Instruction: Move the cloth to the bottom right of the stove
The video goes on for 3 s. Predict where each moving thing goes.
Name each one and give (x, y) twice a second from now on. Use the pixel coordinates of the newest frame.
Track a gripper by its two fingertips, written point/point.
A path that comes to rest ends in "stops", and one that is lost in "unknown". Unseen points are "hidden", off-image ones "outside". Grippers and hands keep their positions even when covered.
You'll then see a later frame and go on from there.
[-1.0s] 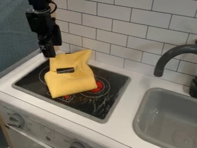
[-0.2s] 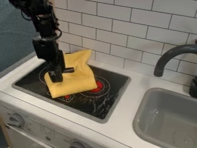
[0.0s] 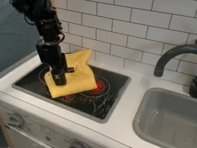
yellow cloth: (71, 74) (76, 72) (86, 71) (94, 78) (98, 88) (96, 96) (96, 97)
black robot gripper: (61, 85)/(62, 83) (70, 87)/(71, 85) (83, 86)/(84, 84) (95, 95)/(95, 93) (98, 109)/(98, 106) (94, 119)/(95, 116) (94, 118)/(95, 115)

